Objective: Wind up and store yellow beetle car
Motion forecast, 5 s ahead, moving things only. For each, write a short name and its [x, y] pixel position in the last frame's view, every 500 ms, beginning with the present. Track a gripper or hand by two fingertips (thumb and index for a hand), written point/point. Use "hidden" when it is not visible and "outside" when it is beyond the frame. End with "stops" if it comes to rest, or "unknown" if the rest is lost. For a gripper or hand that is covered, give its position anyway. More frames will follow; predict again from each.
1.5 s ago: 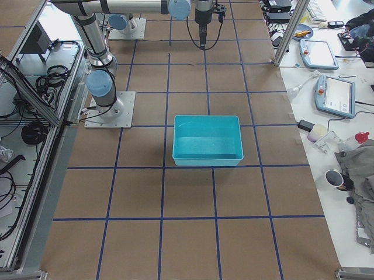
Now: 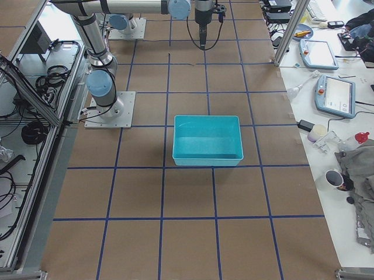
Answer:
robot's left gripper: outside/[199, 4] [207, 9]/[200, 15] [206, 17]/[197, 21] [210, 23]/[199, 24] [210, 28]/[200, 27] [208, 31]/[197, 29] [206, 32]/[197, 31] [205, 33]/[197, 32] [204, 32]/[198, 31] [204, 31]/[198, 30] [204, 29]/[198, 28]

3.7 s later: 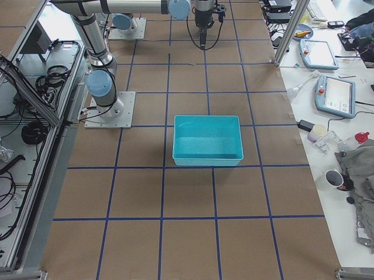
yellow beetle toy car: hidden hidden hidden hidden hidden hidden hidden hidden [203, 73] [203, 79] [203, 92]
robot's left gripper: [204, 33]/[198, 32] [204, 31]/[198, 31] [204, 30]/[198, 30] [204, 28]/[198, 28] [204, 26]/[199, 25] [204, 24]/[199, 24] [206, 23]/[198, 22] [209, 20]/[198, 20] [209, 20]/[198, 19] [209, 19]/[198, 18] [208, 16]/[197, 17]

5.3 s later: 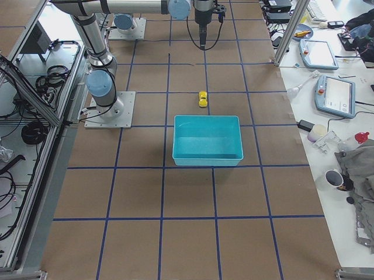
yellow beetle toy car: [203, 99] [203, 99] [203, 99] [203, 99] [203, 99] [203, 99] [203, 99] [203, 99] [204, 97] [207, 93] [209, 94]
robot's left gripper: [208, 12]/[196, 14] [206, 2]/[196, 6] outside outside outside stops
robot's right gripper: [202, 38]/[202, 50] [201, 38]/[201, 49] [194, 41]/[193, 51] [190, 48]/[190, 59] [187, 66]/[195, 76] [191, 83]/[204, 89] [198, 89]/[212, 91] [197, 91]/[212, 94] [196, 94]/[209, 96] [200, 95]/[207, 96] [206, 85]/[214, 86]

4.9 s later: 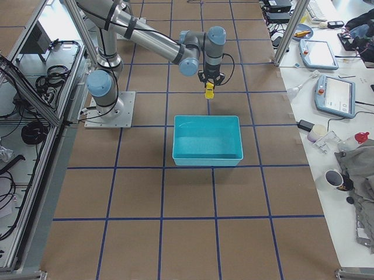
yellow beetle toy car: [209, 90] [209, 108] [208, 125] [207, 138] [206, 144] [204, 144] stops
robot's right gripper: [205, 88]/[213, 89] [210, 85]/[218, 87] [206, 114]/[215, 117] [204, 136]/[213, 138] [200, 140]/[208, 142] [198, 140]/[207, 142] [192, 127]/[209, 132] [190, 96]/[208, 103] [194, 56]/[209, 68] [196, 40]/[203, 53] [196, 37]/[198, 49]

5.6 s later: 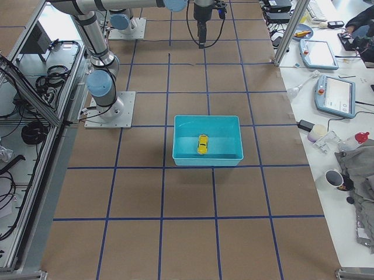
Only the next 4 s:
person's hand: [351, 32]/[347, 33] outside outside [358, 34]/[354, 37] outside outside outside outside outside

